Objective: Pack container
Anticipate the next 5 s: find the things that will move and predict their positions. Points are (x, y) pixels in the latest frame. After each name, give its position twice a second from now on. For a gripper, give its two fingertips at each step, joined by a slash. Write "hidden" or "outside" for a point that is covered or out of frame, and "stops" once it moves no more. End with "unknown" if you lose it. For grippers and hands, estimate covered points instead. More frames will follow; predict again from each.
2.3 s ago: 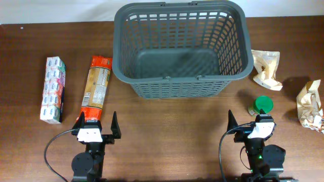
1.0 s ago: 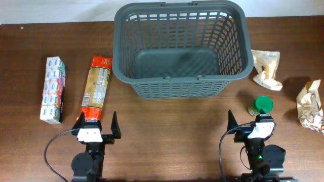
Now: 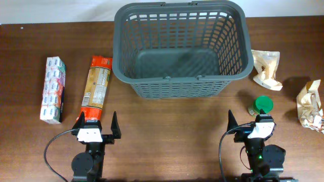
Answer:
robot's left gripper: (87, 112)/(114, 112) (87, 112)/(114, 112) (87, 112)/(114, 112) (87, 112)/(114, 112) (83, 109)/(112, 108) (90, 112)/(117, 113) (82, 100)/(111, 99) (76, 85)/(104, 83) (75, 95)/(101, 95) (85, 92)/(107, 93) (97, 87)/(98, 87)

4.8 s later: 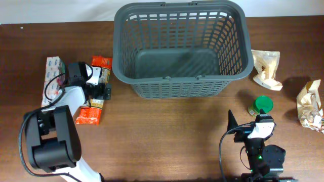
orange spaghetti packet: (96, 90) (95, 87) (78, 40) (149, 31) (176, 54) (177, 66) (178, 78) (178, 81) stops
robot's left gripper: (88, 89)/(109, 91) (96, 87)/(98, 87) (78, 37)/(80, 38) (159, 23)/(160, 25) (175, 50)/(175, 52) (182, 57)/(185, 73) (172, 6)/(188, 33) (34, 42)/(68, 35) (25, 64)/(55, 57) (38, 87)/(63, 82) (50, 96)/(72, 92)

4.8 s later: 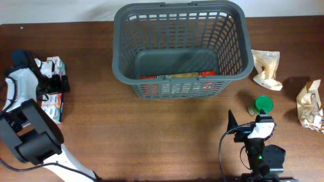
Kleenex tissue multipack: (53, 90) (54, 90) (63, 75) (79, 3) (178, 23) (183, 51) (182, 58) (178, 65) (169, 59) stops
robot's left gripper: (45, 92)/(68, 87) (51, 97)/(69, 94) (61, 89)/(64, 89) outside (175, 13)/(178, 17) (176, 54)/(177, 57) (174, 65)/(175, 68) (171, 58)/(178, 79) (171, 16)/(187, 40) (48, 14)/(86, 11) outside/(25, 17)

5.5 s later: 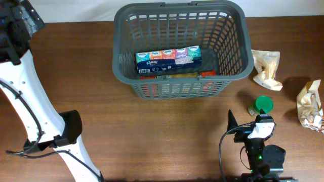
robot's right gripper: (231, 111)/(258, 110) (234, 109)/(261, 109) (264, 85)/(298, 90) (286, 72)/outside (287, 82)/(315, 96) (268, 88)/(292, 99) (251, 98)/(273, 107) (249, 102)/(271, 110) (250, 102)/(271, 110) (255, 106)/(265, 110) (258, 105)/(268, 109)

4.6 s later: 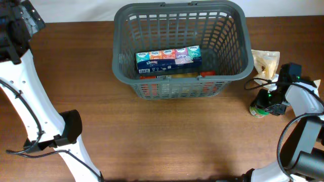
jar with green lid: (262, 107) (267, 103) (286, 80) (305, 55) hidden hidden hidden hidden (188, 67) (188, 71) (188, 72)
robot's right gripper: (255, 106)/(265, 110) (259, 104)/(269, 108) (279, 74)/(291, 79) (287, 38)/(303, 40) (221, 41)/(236, 35) (206, 44)/(220, 38) (188, 54)/(199, 48) (183, 60)/(193, 55) (180, 67)/(190, 62) (175, 71)/(194, 61) (177, 55)/(202, 45)

